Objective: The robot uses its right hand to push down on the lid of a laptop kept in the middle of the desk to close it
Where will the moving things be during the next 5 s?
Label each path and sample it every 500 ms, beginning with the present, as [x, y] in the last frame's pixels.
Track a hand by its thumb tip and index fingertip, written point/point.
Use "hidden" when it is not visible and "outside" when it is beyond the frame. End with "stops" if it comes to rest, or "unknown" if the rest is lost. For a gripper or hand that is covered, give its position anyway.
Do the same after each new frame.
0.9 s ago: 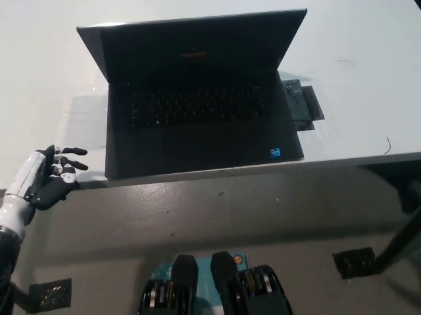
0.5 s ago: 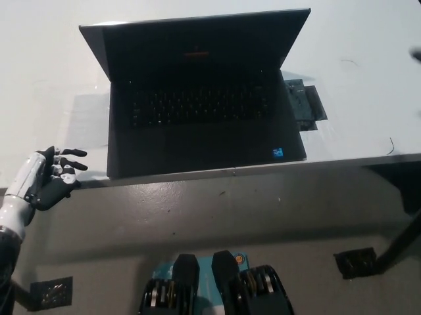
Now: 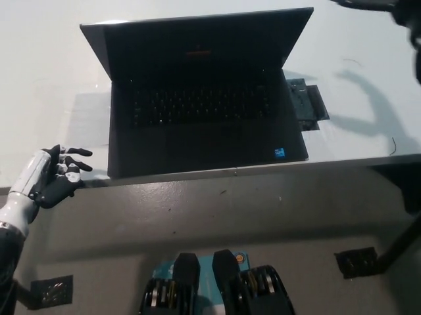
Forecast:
grey Dell laptop: [199, 94] [199, 94] [200, 97] [204, 114] [205, 120] stops
left robot hand: [74, 167]/[92, 154] [80, 164]/[99, 151] [81, 159]/[99, 144] [79, 156]/[98, 142] [79, 152]/[98, 138] [79, 148]/[98, 133] [78, 148]/[98, 133] [76, 147]/[95, 134] [73, 149]/[92, 136] [70, 149]/[89, 136] [70, 156]/[89, 140]
right robot hand: outside [247, 11]/[270, 0] [244, 47]/[256, 7] [259, 106]/[273, 42] [271, 164]/[291, 101] [268, 175]/[293, 118] [293, 166]/[324, 104] [363, 210]/[392, 164] [382, 224]/[409, 188] [382, 220]/[408, 185] [382, 220]/[408, 185]

